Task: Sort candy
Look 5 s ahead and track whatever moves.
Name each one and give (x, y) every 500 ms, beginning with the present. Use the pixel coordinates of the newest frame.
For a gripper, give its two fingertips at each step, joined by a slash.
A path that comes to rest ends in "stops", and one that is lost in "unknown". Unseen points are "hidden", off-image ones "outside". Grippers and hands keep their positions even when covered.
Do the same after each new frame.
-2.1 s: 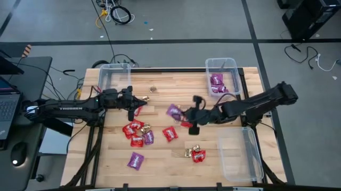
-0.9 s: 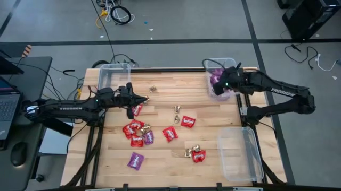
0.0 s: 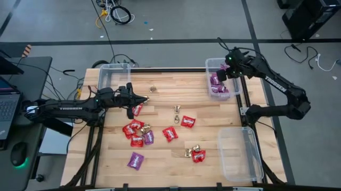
purple candy packet: (225, 68) (223, 69) (222, 70) (222, 78) (222, 84) stops
robot's left gripper: (147, 99)/(147, 99) (147, 99)/(147, 99) (147, 99)/(147, 99) (147, 99)/(147, 99) (147, 99)/(147, 99) (147, 101)/(147, 101) (148, 105)/(147, 105) (147, 116)/(147, 116) (140, 133)/(140, 134) (141, 138)/(141, 138) (145, 139)/(145, 140)
robot's right gripper: (227, 74)/(227, 74) (226, 74)/(226, 74) (225, 74)/(225, 74) (225, 74)/(225, 74) (224, 74)/(225, 74) (223, 72)/(223, 72) (206, 78)/(206, 78) (190, 94)/(190, 94) (188, 98)/(188, 98) stops

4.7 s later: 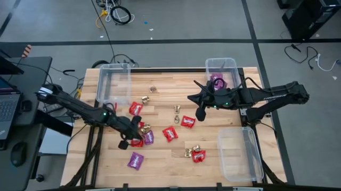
purple candy packet: (149, 137) (149, 137) (149, 137) (149, 137) (148, 134) (150, 131) (154, 129) (159, 126) (161, 119) (163, 114) (164, 114)
robot's left gripper: (143, 139)/(143, 139) (146, 140)/(146, 140) (148, 135)/(146, 140) (148, 135)/(146, 139) (147, 132)/(146, 136) (147, 129)/(147, 132) (150, 131)/(150, 131) (157, 129)/(157, 129) (160, 116)/(160, 116) (162, 114)/(162, 114) (163, 113)/(163, 113)
robot's right gripper: (188, 98)/(188, 98) (188, 98)/(188, 98) (188, 100)/(188, 100) (187, 103)/(187, 103) (187, 103)/(187, 103) (187, 103)/(187, 103) (187, 104)/(187, 104) (178, 109)/(178, 109) (171, 115)/(171, 113) (167, 116)/(169, 111) (166, 115)/(169, 109)

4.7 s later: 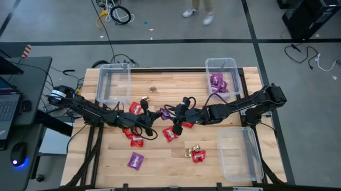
purple candy packet: (164, 114) (164, 114) (164, 114) (164, 114) (165, 109) (173, 95) (198, 81) hidden hidden hidden hidden
robot's right gripper: (166, 116)/(169, 110) (166, 115)/(169, 109) (167, 113)/(167, 112) (167, 112)/(167, 112) (168, 108)/(168, 108) (175, 95)/(175, 95) (202, 78)/(202, 78) (226, 73)/(226, 73) (234, 75)/(234, 75) (234, 82)/(234, 82) (234, 83)/(234, 83)

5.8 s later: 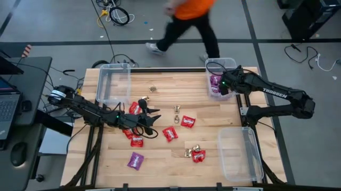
robot's left gripper: (160, 110)/(161, 115) (160, 112)/(161, 117) (158, 128)/(158, 133) (146, 150)/(144, 156) (127, 159)/(125, 162) (127, 162)/(127, 162) (129, 160)/(129, 160) (131, 160)/(131, 160) (133, 159)/(133, 159) (134, 156)/(134, 156) (135, 157)/(135, 157)
robot's right gripper: (233, 83)/(235, 83) (226, 78)/(227, 77) (202, 88)/(203, 86) (181, 112)/(181, 111) (177, 116)/(177, 115) stops

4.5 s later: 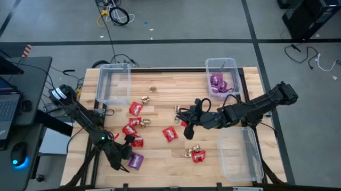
purple candy packet: (136, 161) (138, 161) (143, 155) (144, 154) (149, 151) (156, 146) stops
robot's left gripper: (134, 156)/(134, 156) (136, 157)/(136, 157) (145, 145)/(145, 145) (145, 152)/(145, 152) (143, 152)/(143, 152) (152, 140)/(152, 140) (150, 146)/(150, 146) (151, 149)/(151, 149) stops
robot's right gripper: (177, 116)/(177, 114) (177, 116)/(177, 114) (176, 116)/(177, 114) (176, 116)/(177, 114) (176, 116)/(177, 114) (171, 119)/(172, 118) (162, 126)/(162, 125) (159, 133)/(159, 131) (158, 140)/(158, 136) (159, 143)/(160, 136) (160, 146)/(161, 138)

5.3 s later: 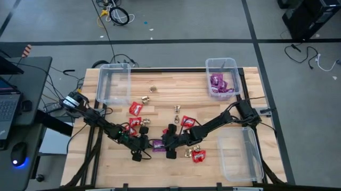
purple candy packet: (159, 145) (159, 145) (160, 145) (160, 145) (161, 145) (162, 141) (167, 128) (183, 100) (200, 77) (216, 67) (223, 64)
robot's left gripper: (153, 147)/(153, 147) (153, 146)/(153, 146) (154, 144)/(154, 144) (154, 144)/(154, 144) (154, 145)/(154, 145) (155, 146)/(155, 146) (159, 142)/(159, 142) (165, 136)/(165, 136) (163, 128)/(163, 128) (158, 120)/(158, 120) (152, 114)/(152, 114)
robot's right gripper: (161, 147)/(161, 138) (161, 147)/(162, 137) (162, 147)/(162, 139) (162, 146)/(162, 142) (162, 145)/(162, 143) (162, 143)/(162, 141) (169, 127)/(169, 126) (182, 98)/(183, 97) (202, 79)/(203, 78) (219, 68)/(220, 68) (230, 62)/(230, 62)

